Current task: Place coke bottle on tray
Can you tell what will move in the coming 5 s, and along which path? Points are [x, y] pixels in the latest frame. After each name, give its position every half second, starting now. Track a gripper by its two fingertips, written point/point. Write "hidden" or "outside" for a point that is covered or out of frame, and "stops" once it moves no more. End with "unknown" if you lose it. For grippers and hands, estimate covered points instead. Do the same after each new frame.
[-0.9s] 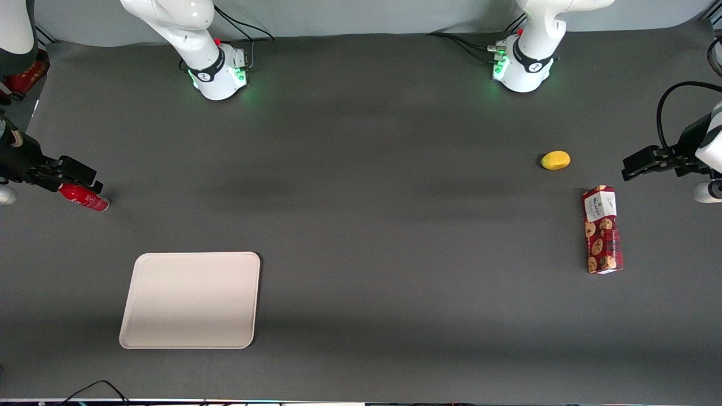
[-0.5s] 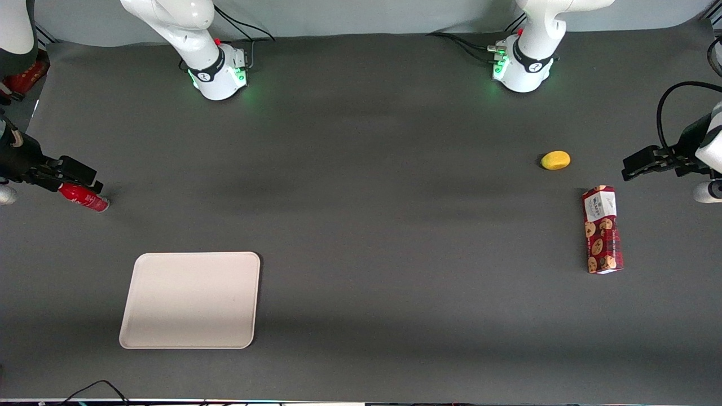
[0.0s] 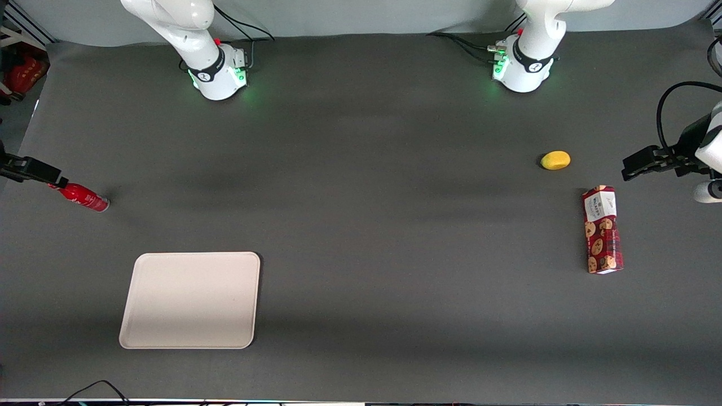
red coke bottle: [81, 195] [81, 195] [81, 195] [81, 195] [81, 195] [81, 195] [81, 195] [81, 196] [63, 200] [23, 203] [53, 240]
gripper: [25, 179]/[63, 185] outside/[26, 179] [17, 175]/[50, 176] [31, 176]/[62, 177] [38, 183]/[68, 184] [44, 187]/[73, 188] [52, 187]/[76, 188] [62, 189]/[73, 190] [45, 194]/[58, 194] outside/[6, 194] outside/[5, 222]

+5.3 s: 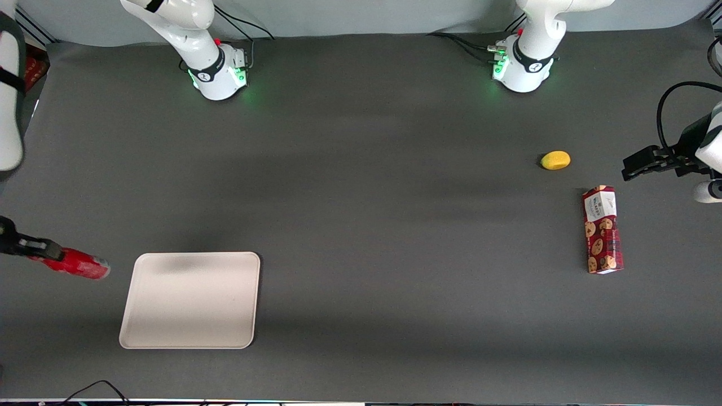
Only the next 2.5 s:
red coke bottle: [72, 263] [127, 293] stops
gripper: [48, 257]/[64, 259] [107, 290]/[121, 291] [110, 292]/[125, 293] [84, 297]/[119, 300] [48, 267]/[89, 270] [40, 202]/[83, 204]

